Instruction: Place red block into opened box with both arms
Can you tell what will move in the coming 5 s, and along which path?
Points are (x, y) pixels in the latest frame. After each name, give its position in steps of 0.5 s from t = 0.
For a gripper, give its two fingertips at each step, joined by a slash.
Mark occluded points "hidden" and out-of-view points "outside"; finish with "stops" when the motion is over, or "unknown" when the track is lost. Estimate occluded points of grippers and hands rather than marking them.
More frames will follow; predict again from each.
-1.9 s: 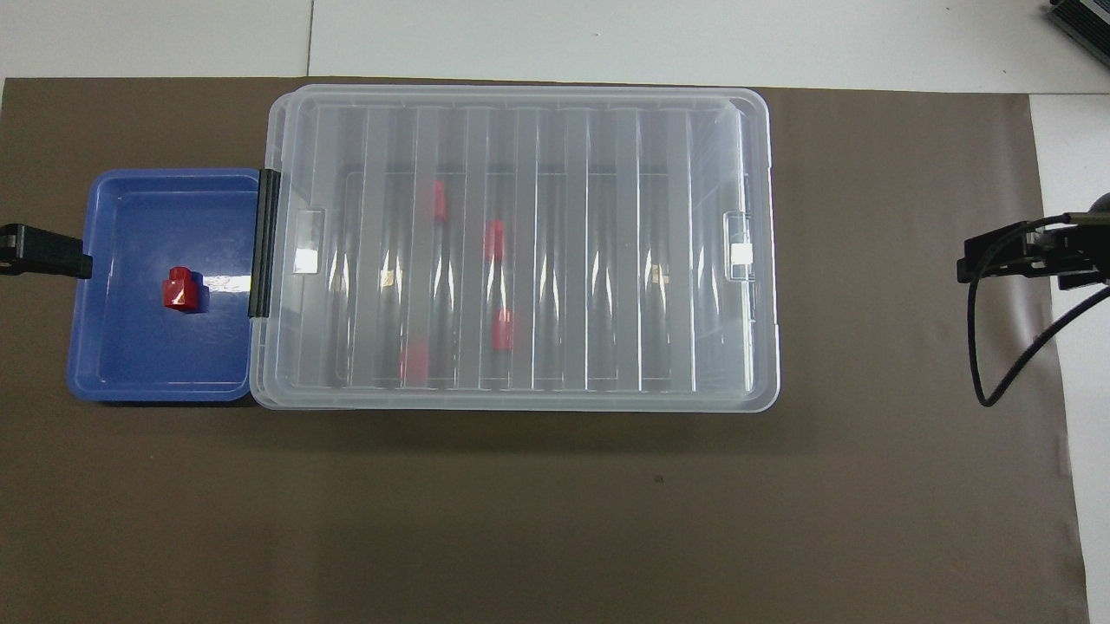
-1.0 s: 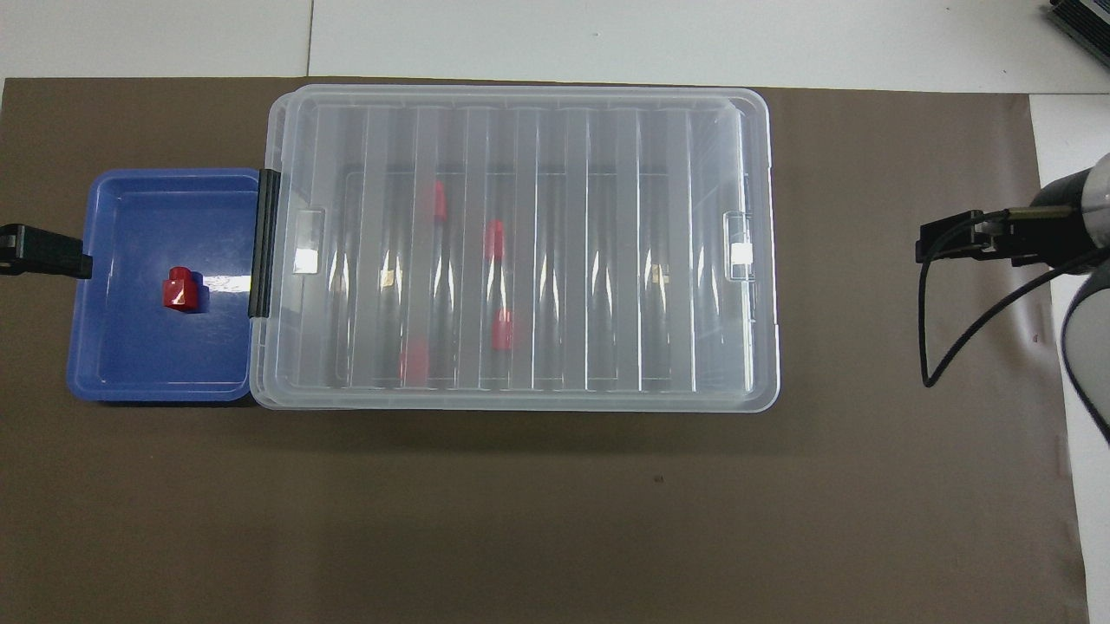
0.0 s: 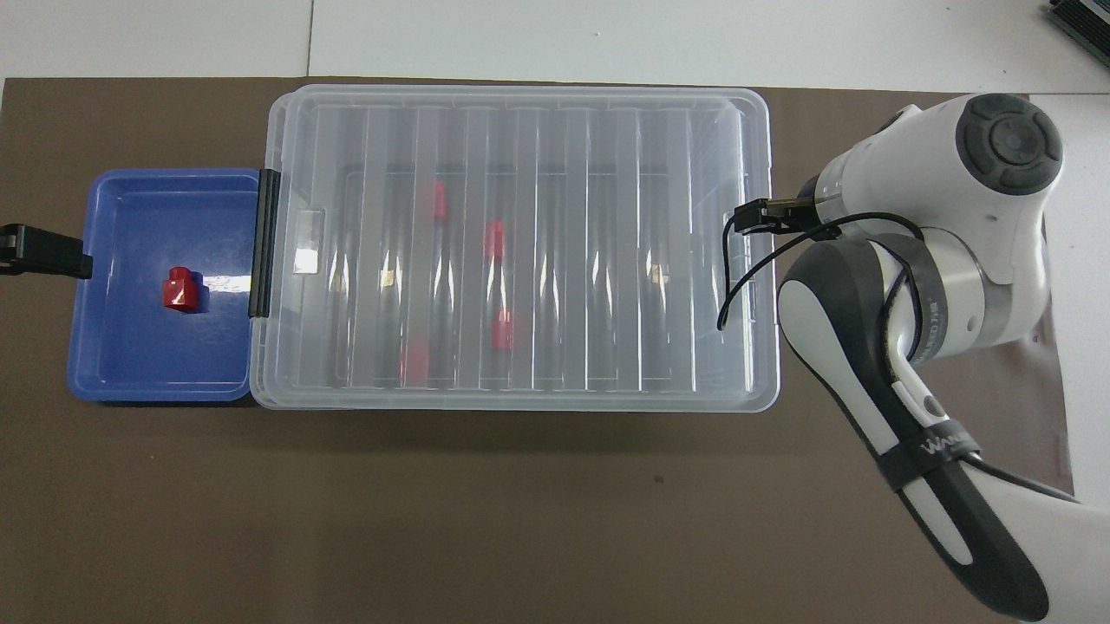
clear plastic box lid: (524, 246) (538, 244) (561, 244) (594, 244) (624, 246) (637, 246) (652, 248) (660, 248) (670, 248) (682, 248) (682, 248)
red block: (180, 289) (180, 289) (180, 289) (180, 289) (180, 289) (180, 289) (180, 289) (180, 289) (176, 289) (131, 273) (149, 261)
robot's left gripper: (77, 264)/outside (88, 258)/outside (105, 261)/(18, 267) (114, 264)/(36, 272) (131, 263)/(60, 276) (183, 273)/(120, 285) (194, 272)/(132, 283) (197, 278)/(141, 288) (183, 281)/(161, 285) (129, 261)/(104, 267) (150, 242)/(121, 252)
robot's right gripper: (822, 228)/(752, 228) (841, 227)/(771, 225) (875, 224)/(803, 221) (900, 224)/(827, 221) (925, 226)/(849, 226) (947, 227)/(869, 230) (963, 230)/(883, 234) (975, 237)/(894, 240) (984, 236)/(902, 240) (1003, 237)/(918, 244) (1016, 231)/(928, 235)

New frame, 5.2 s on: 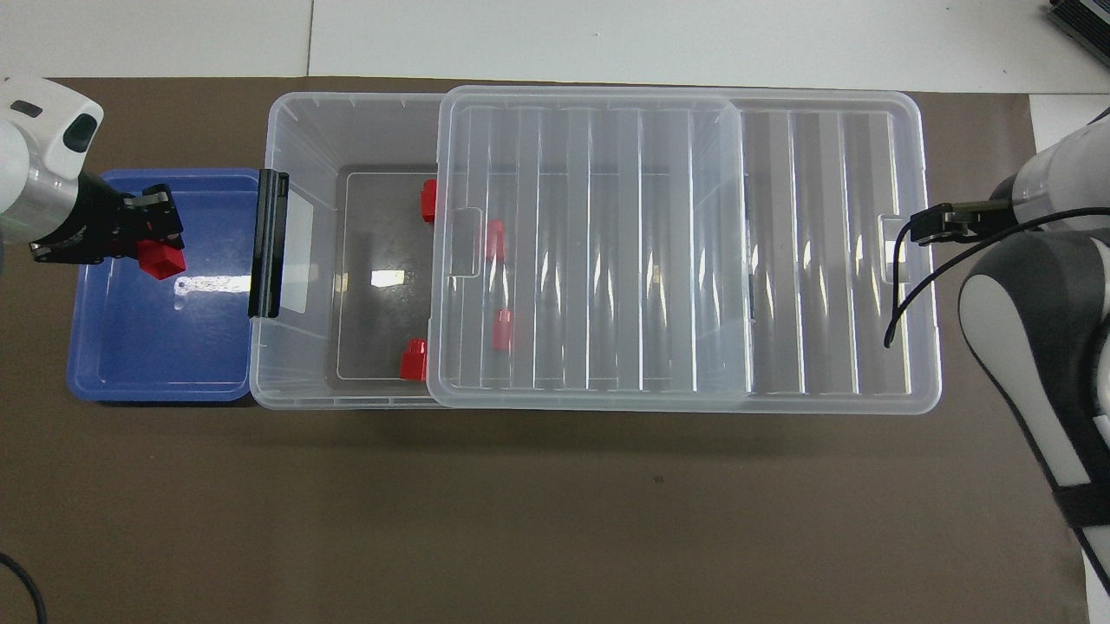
red block: (158, 255) (269, 243) (328, 264) (347, 276) (377, 283) (392, 279) stops
robot's left gripper: (203, 234)/(175, 247) (279, 221)/(255, 239) (338, 245)/(317, 260) (348, 255)/(326, 269) (382, 264)/(360, 274) (399, 262)/(379, 271) (408, 262)/(370, 278) (409, 259)/(354, 286) (375, 251)/(314, 284) (336, 229)/(272, 271) (190, 220)/(107, 261)
robot's right gripper: (1022, 245)/(932, 242) (1090, 305)/(993, 291) (1081, 308)/(984, 295) (1081, 307)/(985, 294) (1082, 307)/(985, 295) (1080, 308)/(984, 295) (1069, 306)/(975, 293) (1069, 306)/(975, 293) (1069, 306)/(975, 293) (1069, 306)/(975, 293) (1069, 289)/(984, 284)

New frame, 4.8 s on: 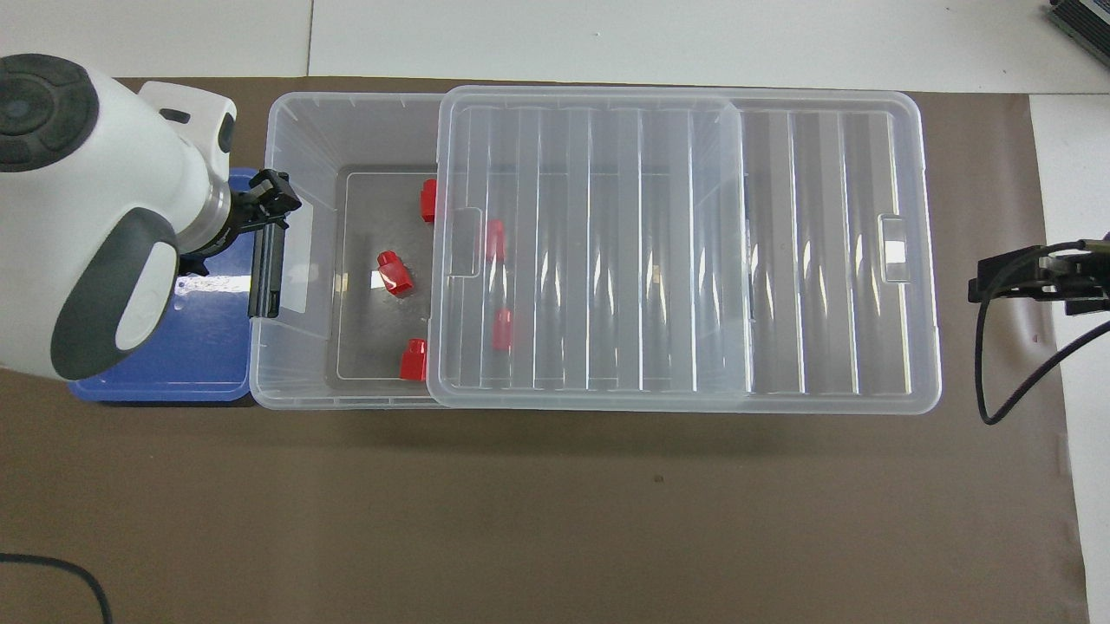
clear plastic box lid: (682, 248) (682, 248) (681, 248) (679, 248) (651, 247) (609, 246) (570, 246) (540, 246) (529, 246) stops
robot's left gripper: (251, 217)/(175, 260) (116, 242)/(19, 273) (122, 252)/(22, 268) (129, 253)/(31, 268) stops
robot's right gripper: (1068, 301)/(976, 289) (1057, 273)/(1025, 276) (999, 232)/(999, 232) (939, 219)/(938, 219) (900, 212)/(899, 212) (862, 213)/(862, 213) (818, 217)/(817, 218) (789, 223)/(788, 223) (776, 229)/(776, 229) (777, 230)/(776, 231) (890, 228)/(841, 231)

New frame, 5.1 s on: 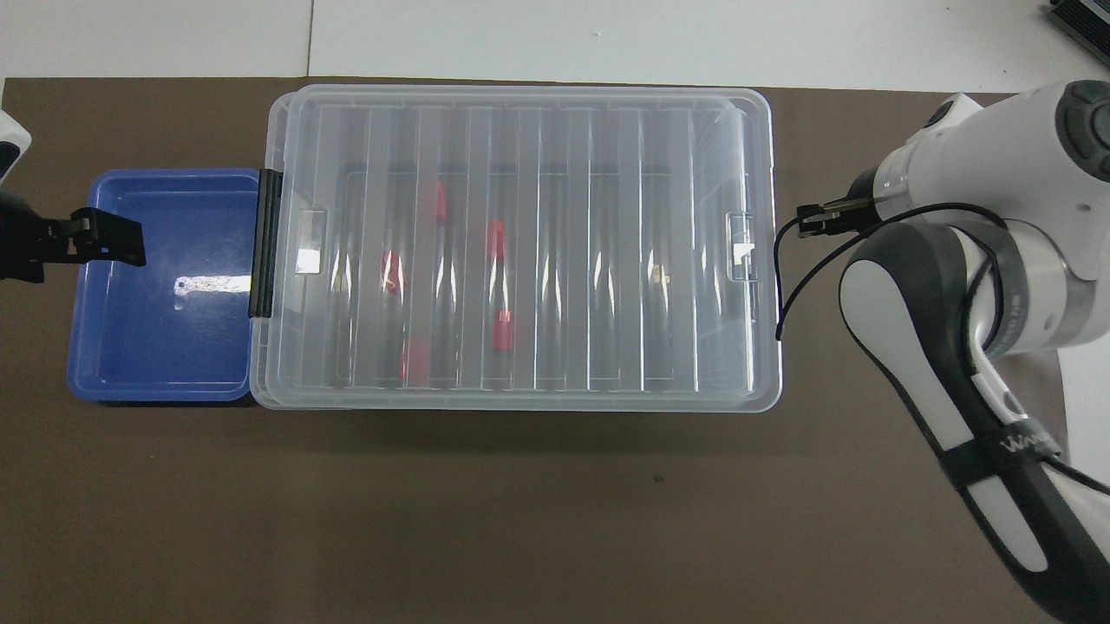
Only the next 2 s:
robot's right gripper: (922, 233)/(858, 234) (1081, 288)/(982, 277) stops

